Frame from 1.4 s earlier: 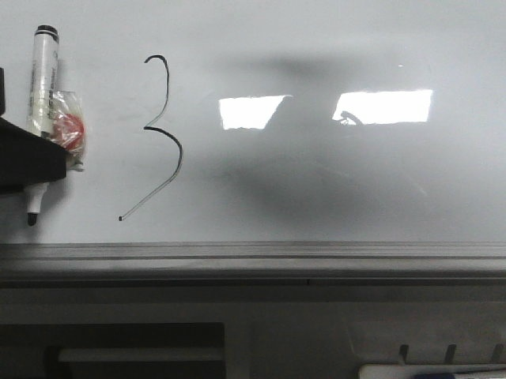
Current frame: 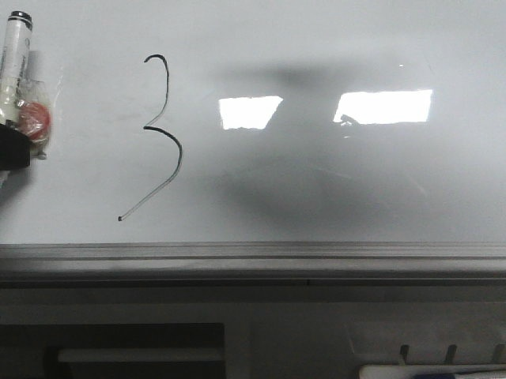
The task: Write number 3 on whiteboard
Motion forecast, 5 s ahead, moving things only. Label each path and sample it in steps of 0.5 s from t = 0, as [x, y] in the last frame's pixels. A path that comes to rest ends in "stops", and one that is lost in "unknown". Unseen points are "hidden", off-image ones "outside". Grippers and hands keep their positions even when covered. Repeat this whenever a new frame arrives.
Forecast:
white marker with taped red magnet: [17, 106] [19, 109] [18, 112] stops

